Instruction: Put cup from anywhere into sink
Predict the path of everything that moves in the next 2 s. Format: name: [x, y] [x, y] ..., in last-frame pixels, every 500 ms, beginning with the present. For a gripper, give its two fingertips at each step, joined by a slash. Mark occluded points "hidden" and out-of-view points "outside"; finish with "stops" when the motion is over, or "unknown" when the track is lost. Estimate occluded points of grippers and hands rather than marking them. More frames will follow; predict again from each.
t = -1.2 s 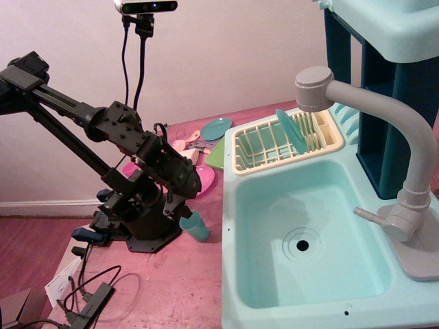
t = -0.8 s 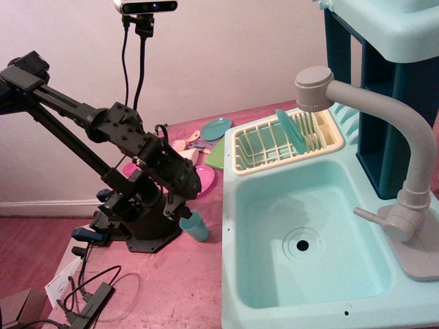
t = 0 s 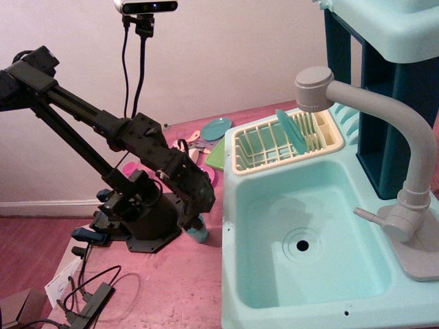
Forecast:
teal plastic cup: [195, 228] [196, 221] [198, 214] [223, 191] [265, 155]
black robot gripper: [185, 229]/[200, 227] [184, 226]/[202, 220] [184, 223]/[204, 214] [208, 200]/[232, 190] [247, 164]/[277, 155]

